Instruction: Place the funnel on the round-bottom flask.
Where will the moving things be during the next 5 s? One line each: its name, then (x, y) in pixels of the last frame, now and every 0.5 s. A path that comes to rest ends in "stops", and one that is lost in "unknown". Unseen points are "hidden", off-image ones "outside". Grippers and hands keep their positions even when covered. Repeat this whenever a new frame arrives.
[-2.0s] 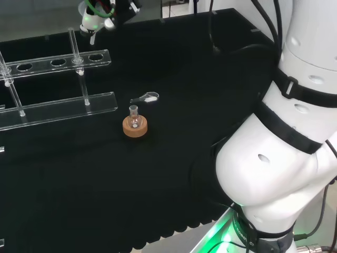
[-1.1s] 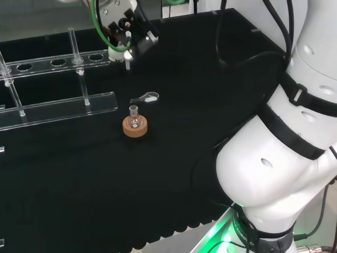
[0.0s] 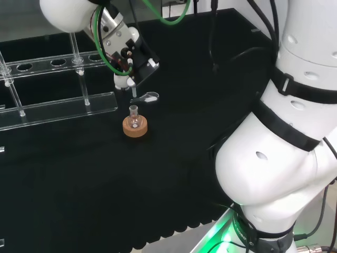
translucent plastic funnel: (132, 79) (130, 90) (136, 87) (128, 85) (133, 89) (132, 83) (137, 87) (136, 84) (130, 86) (124, 89) (128, 88)
robot's hand: (125, 78) (123, 89) (129, 88) (121, 86) (127, 89) (122, 80) (132, 90) (131, 86) (119, 85) (116, 91) (120, 89)

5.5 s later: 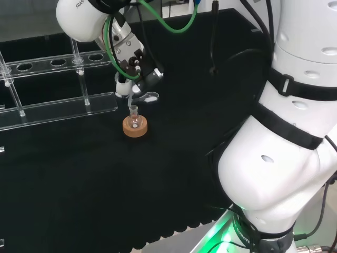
translucent plastic funnel: (133, 87) (135, 91) (137, 92) (137, 95) (137, 98) (136, 99) (134, 100) (132, 100) (131, 99) (132, 100) (134, 100)
robot's hand: (123, 88) (125, 91) (128, 92) (128, 97) (128, 99) (126, 99) (125, 100) (124, 99) (122, 98) (121, 98) (108, 88)

